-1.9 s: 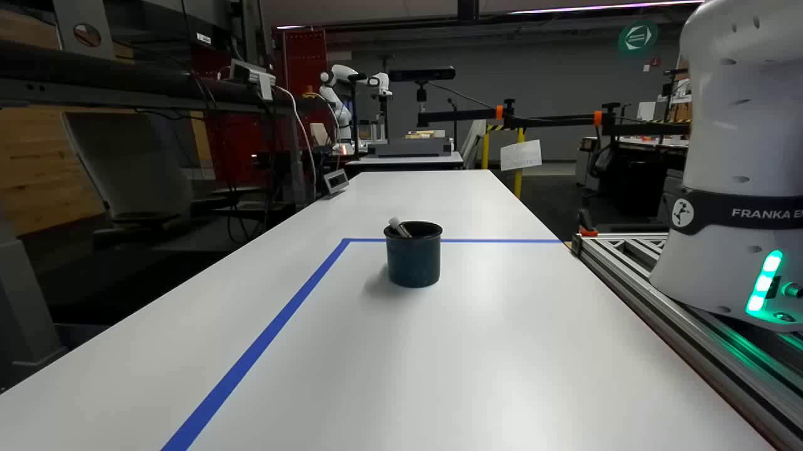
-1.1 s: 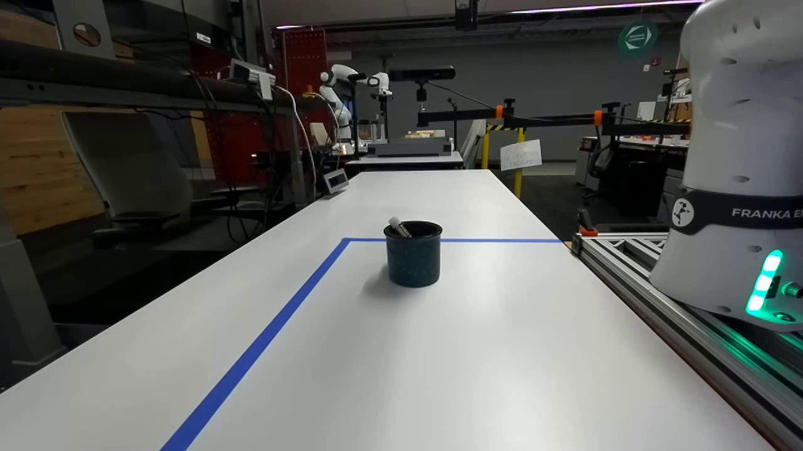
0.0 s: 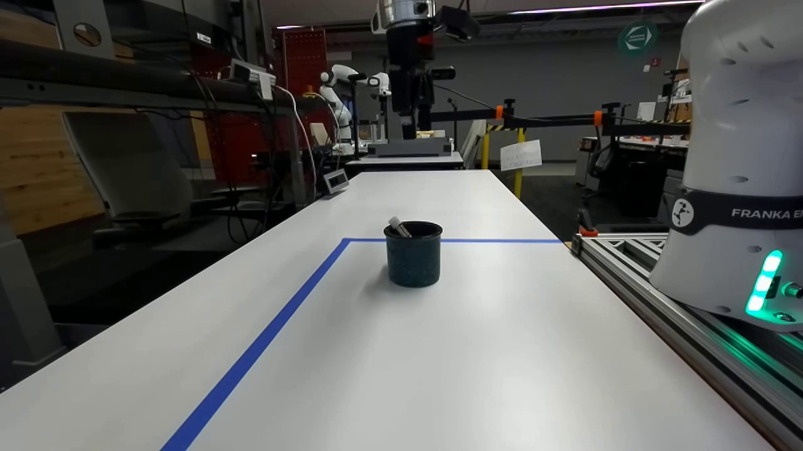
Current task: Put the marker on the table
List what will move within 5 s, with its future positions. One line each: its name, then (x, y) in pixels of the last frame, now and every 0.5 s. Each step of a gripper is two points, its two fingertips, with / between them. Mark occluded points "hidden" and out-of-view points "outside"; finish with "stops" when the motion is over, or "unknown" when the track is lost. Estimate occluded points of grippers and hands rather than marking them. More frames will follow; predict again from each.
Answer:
gripper: (424, 130)/(411, 139) (421, 143)/(411, 153) (408, 168)/(397, 179) (409, 190)/(397, 200) (402, 201)/(391, 213) (404, 205)/(394, 219) (410, 199)/(401, 214) (414, 199)/(405, 215) (402, 208)/(393, 221) (397, 220)/(395, 223) (407, 223)/(402, 230)

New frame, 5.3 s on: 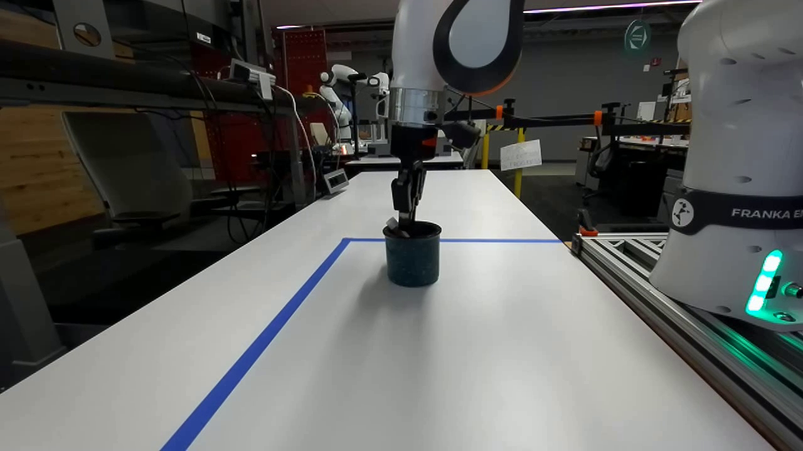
white marker with orange cap: (410, 242) (410, 242) (408, 236) (403, 222) (389, 209) (357, 206) (356, 238) (379, 284) (371, 291) stops
gripper: (408, 225)/(404, 230) (407, 225)/(403, 232) (401, 232)/(398, 239) (399, 234)/(397, 237) (382, 195)/(380, 197) (339, 190)/(337, 192) (345, 231)/(343, 232) (368, 279)/(367, 283) (358, 285)/(358, 292) (342, 273)/(341, 294) (340, 241)/(329, 262)

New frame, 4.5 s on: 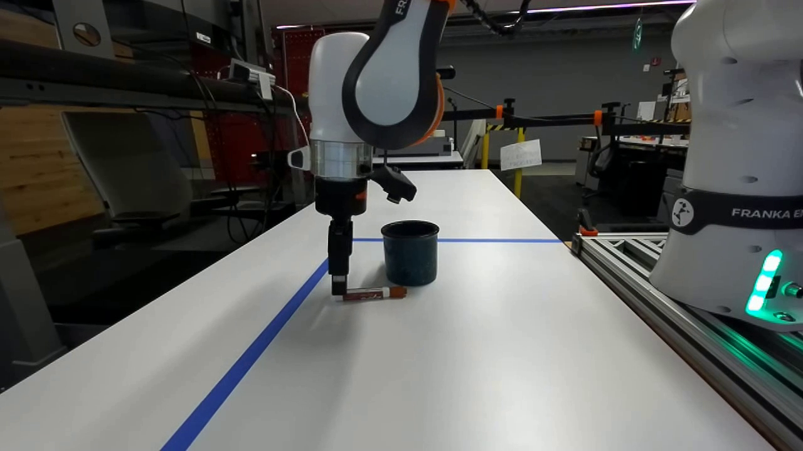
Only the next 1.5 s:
gripper: (342, 271)/(340, 293) (340, 239)/(329, 259) (360, 207)/(344, 222) (367, 196)/(351, 209)

